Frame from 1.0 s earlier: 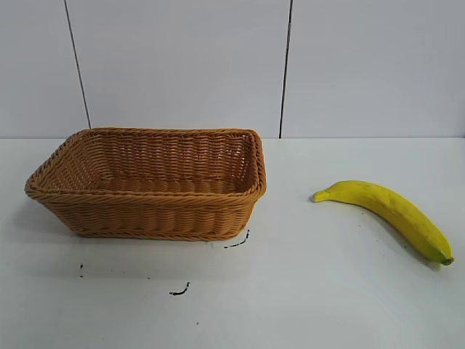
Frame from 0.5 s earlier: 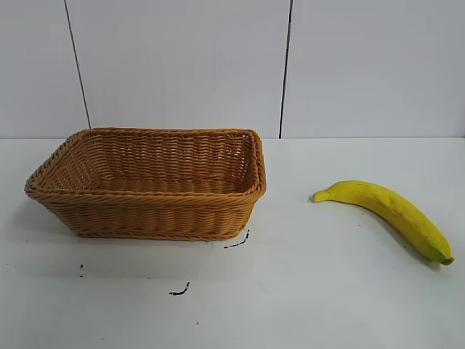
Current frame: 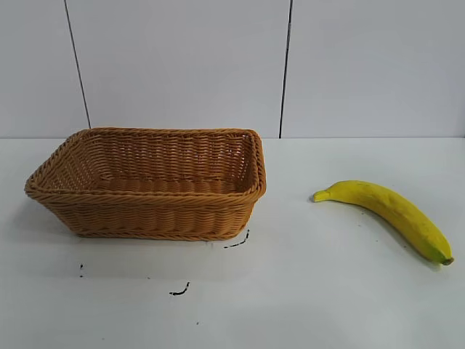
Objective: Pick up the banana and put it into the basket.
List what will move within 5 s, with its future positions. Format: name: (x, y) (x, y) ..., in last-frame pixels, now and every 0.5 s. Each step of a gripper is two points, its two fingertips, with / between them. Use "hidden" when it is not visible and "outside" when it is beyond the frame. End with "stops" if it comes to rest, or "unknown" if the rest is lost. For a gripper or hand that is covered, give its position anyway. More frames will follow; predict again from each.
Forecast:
yellow banana: (392, 212) (392, 212) (392, 212) (392, 212) (392, 212) (393, 211) (393, 209) (397, 155) (349, 91) (201, 82) (143, 122)
black robot gripper: outside outside (394, 119)/(445, 103) (371, 178)/(417, 161) (360, 213)/(404, 196) (362, 220)/(403, 203) (376, 218)/(405, 202) (384, 165)/(410, 150) (338, 102)/(365, 86) (195, 94)/(214, 78) (134, 134)/(152, 120)

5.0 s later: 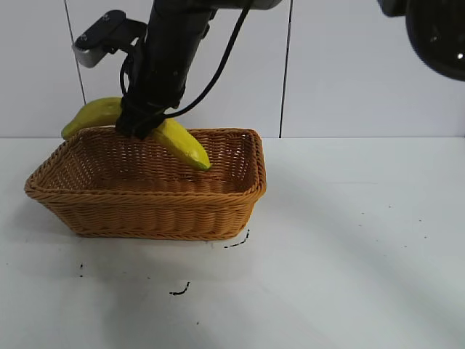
yellow banana: (141, 127) (142, 144) (146, 179) stops
black robot gripper: (132, 138)/(150, 125) (134, 156)/(150, 143) (131, 164)/(146, 151) (169, 121)/(219, 106) (314, 115)/(363, 110) (354, 116)/(407, 113) (403, 134)/(464, 129) outside outside outside outside

